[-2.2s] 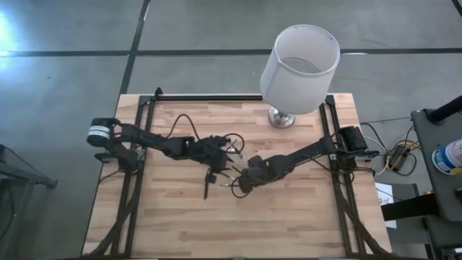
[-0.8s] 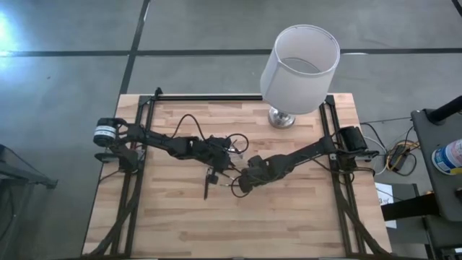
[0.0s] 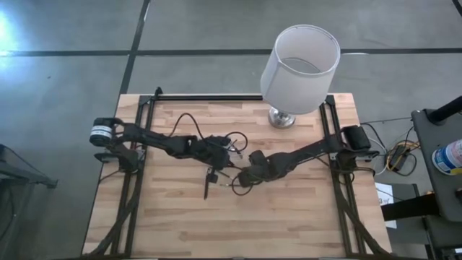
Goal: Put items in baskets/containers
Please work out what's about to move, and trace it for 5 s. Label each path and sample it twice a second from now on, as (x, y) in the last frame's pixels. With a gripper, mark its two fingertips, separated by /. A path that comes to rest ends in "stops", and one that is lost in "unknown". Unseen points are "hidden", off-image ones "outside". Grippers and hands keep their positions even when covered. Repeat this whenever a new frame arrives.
black makeup brush with silver ferrule: (242, 170) (240, 164) (235, 153) (228, 141) (224, 136) (223, 134) (223, 131) (222, 129) stops
robot's left gripper: (233, 166)/(233, 166) (232, 161)/(231, 162) (222, 150)/(222, 151) (212, 139)/(212, 140) (209, 136)/(209, 136) (208, 135)/(208, 135) (207, 130)/(207, 130) (206, 129)/(206, 130) (198, 128)/(198, 128) stops

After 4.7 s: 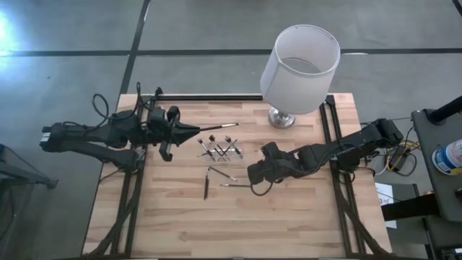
black makeup brush with silver ferrule: (218, 127) (219, 131) (219, 131) (218, 134) (218, 137) (218, 138) (218, 138) (214, 126) (211, 112) (215, 108) (217, 109)
robot's left gripper: (198, 129)/(198, 129) (201, 133)/(201, 133) (201, 134)/(201, 134) (201, 135)/(201, 135) (199, 136)/(199, 137) (200, 138)/(199, 138) (202, 141)/(202, 141) (197, 129)/(196, 129) (194, 118)/(194, 118) (198, 114)/(198, 115) (200, 114)/(200, 115)
robot's right gripper: (253, 166)/(253, 166) (253, 166)/(253, 166) (253, 166)/(253, 166) (253, 166)/(253, 166) (253, 166)/(253, 166) (253, 166)/(253, 166) (252, 165)/(253, 165) (244, 136)/(244, 136) (228, 124)/(229, 122) (219, 117)/(224, 111) (218, 115)/(223, 110)

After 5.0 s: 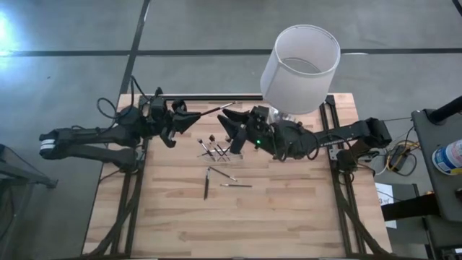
black makeup brush with silver ferrule: (217, 109) (222, 113) (221, 113) (228, 112) (226, 125) (224, 138) (222, 149) hidden hidden hidden hidden
robot's left gripper: (200, 114)/(200, 115) (204, 118)/(204, 118) (205, 118)/(205, 118) (207, 119)/(208, 123) (200, 125)/(203, 132) (196, 131)/(199, 137) (193, 133)/(196, 139) (190, 133)/(193, 139) (190, 132)/(193, 139) (190, 133)/(193, 139) (188, 137)/(191, 142)
robot's right gripper: (218, 115)/(223, 110) (219, 113)/(223, 109) (221, 110)/(221, 110) (227, 109)/(228, 109) (230, 112)/(230, 112) (224, 139)/(224, 139) (223, 150)/(223, 150) (221, 137)/(222, 136) (222, 143)/(223, 142) (225, 150)/(227, 148) (224, 156)/(229, 148)

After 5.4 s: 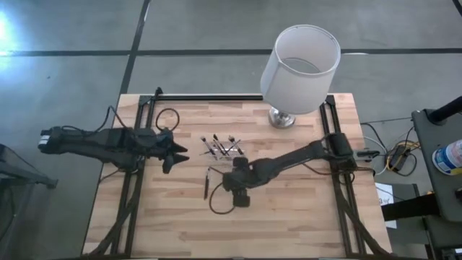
thin black makeup brush: (236, 186) hidden hidden hidden hidden hidden hidden (223, 137) (224, 143) (227, 148) (230, 150)
robot's left gripper: (187, 150)/(189, 157) (187, 156)/(189, 163) (194, 166)/(195, 173) (198, 173)/(199, 180) (202, 172)/(202, 180) (199, 157)/(200, 165) (191, 139)/(193, 147) (192, 137)/(194, 145) (193, 138)/(195, 145) (193, 143)/(196, 151) (190, 167)/(192, 174)
robot's right gripper: (232, 188)/(232, 180) (227, 189)/(228, 181) (230, 190)/(230, 187) (224, 186)/(224, 186) (217, 178)/(217, 178) (212, 143)/(212, 142) (221, 130)/(221, 130) (224, 133)/(224, 133) (216, 141)/(216, 141) (220, 150)/(222, 147) (230, 168)/(233, 161)

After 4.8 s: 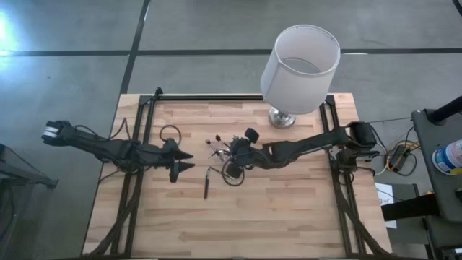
thin black makeup brush: (223, 174) (223, 174) (223, 174) (223, 174) (225, 178) (230, 188) (227, 199) (225, 208) stops
slim black makeup brush: (206, 183) (206, 183) (206, 183) (204, 184) (192, 185) stops
robot's left gripper: (193, 156)/(195, 163) (190, 168)/(193, 175) (191, 168)/(193, 175) (191, 167)/(193, 174) (191, 167)/(194, 175) (199, 171)/(199, 179) (202, 178)/(200, 186) (215, 189)/(212, 198) (216, 198)/(213, 206) (224, 203)/(219, 211) (224, 201)/(221, 210)
robot's right gripper: (226, 150)/(229, 144) (229, 179)/(232, 173) (229, 181)/(231, 176) (231, 177)/(231, 176) (236, 177)/(236, 176) (239, 180)/(239, 180) (230, 196)/(231, 196) (232, 211)/(233, 204) (232, 219)/(233, 211) (234, 209)/(234, 208) (234, 204)/(234, 203)

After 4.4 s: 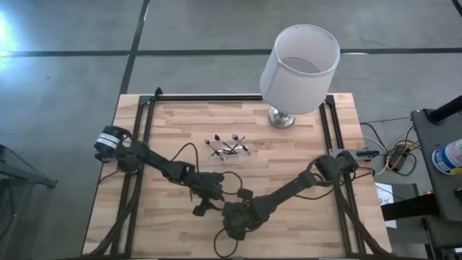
thin black makeup brush: (224, 209) (224, 209) (224, 209) (227, 196) (229, 183) (229, 167) (222, 147) (216, 127) (218, 119) (222, 121) (223, 125)
robot's left gripper: (223, 202)/(219, 211) (224, 202)/(220, 211) (225, 198)/(222, 207) (225, 199)/(225, 201) (231, 194)/(231, 195) (229, 161)/(229, 161) (220, 147)/(220, 147) (211, 136)/(211, 136) (217, 135)/(217, 135) (218, 136)/(218, 136) (224, 137)/(222, 138)
robot's right gripper: (234, 210)/(234, 209) (234, 204)/(234, 204) (232, 204)/(232, 204) (232, 204)/(232, 204) (247, 188)/(249, 186) (259, 168)/(265, 166) (233, 148)/(240, 146) (219, 126)/(223, 122) (215, 122)/(220, 117) (216, 118)/(220, 115) (220, 116)/(220, 116)

